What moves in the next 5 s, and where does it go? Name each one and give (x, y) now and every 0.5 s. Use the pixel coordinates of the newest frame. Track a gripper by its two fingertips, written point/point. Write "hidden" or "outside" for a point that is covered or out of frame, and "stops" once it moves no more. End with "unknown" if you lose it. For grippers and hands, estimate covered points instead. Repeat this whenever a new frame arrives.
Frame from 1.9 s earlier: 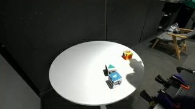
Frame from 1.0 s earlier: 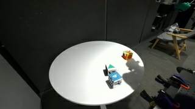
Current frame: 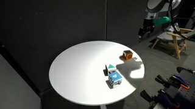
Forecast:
gripper: (148, 38)/(141, 40) (146, 41)/(139, 43) (142, 44)/(135, 46) (137, 45)/(130, 47) (137, 45)/(130, 47) (136, 46)/(130, 49) (134, 48)/(127, 50) (132, 49)/(126, 51) (131, 50)/(125, 52) stops

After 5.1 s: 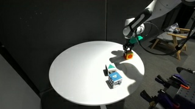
orange multicolored soft cube: (128, 55) (128, 55) (127, 54) (126, 54) (126, 54) (126, 54) (125, 57) (125, 59) (124, 61) stops
gripper: (131, 51)/(126, 53) (130, 51)/(127, 52) (128, 51)/(127, 52) (127, 50)/(126, 51) (127, 50)/(127, 51) (128, 51)/(128, 51) (127, 53)/(127, 53) (125, 56)/(126, 56) (126, 57)/(126, 57) stops

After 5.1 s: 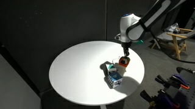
orange multicolored soft cube: (124, 62) (123, 63) (123, 66) stops
gripper: (126, 58)/(126, 58) (125, 59)/(125, 59) (125, 60)/(125, 61) (125, 59)/(127, 63) (124, 57)/(126, 63) (122, 57)/(122, 64) (122, 59)/(119, 66) (121, 60)/(117, 67) (119, 60)/(115, 66) (119, 60)/(115, 67) (118, 61)/(114, 67)

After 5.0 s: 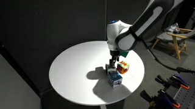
white soft cube with teal triangle: (111, 69) (111, 69) (111, 69) (111, 69) (111, 69) (111, 69) (111, 68) (111, 67) (111, 66) stops
gripper: (118, 61)/(114, 67) (116, 61)/(111, 68) (115, 63)/(110, 68) (114, 63)/(108, 69) (114, 64)/(108, 70) (113, 65)/(108, 69) (110, 66)/(109, 67) (110, 65)/(109, 65) (111, 62)/(111, 62) stops

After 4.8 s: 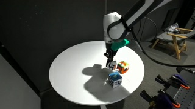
white soft cube with teal triangle: (112, 64) (111, 64) (111, 62) (115, 60) (121, 59) (125, 59) (127, 60) (127, 60) (126, 61) (125, 61) (125, 60)
gripper: (112, 60)/(111, 61) (112, 60)/(111, 60) (112, 58)/(111, 59) (116, 56)/(115, 56) (122, 55)/(121, 55) (126, 55)/(125, 55) (128, 55)/(127, 55) (128, 56)/(128, 56) (127, 56)/(127, 56) (125, 56)/(125, 56) (126, 56)/(123, 57)

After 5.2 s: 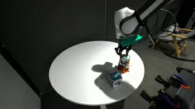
gripper: (127, 55)/(121, 57) (128, 53)/(119, 57) (128, 52)/(118, 55) (128, 53)/(119, 57) (126, 56)/(119, 61) (126, 57)/(119, 61) (127, 58)/(119, 63) (126, 61)/(118, 66) (123, 67)/(114, 72) (121, 72)/(113, 77) (122, 72)/(113, 78)

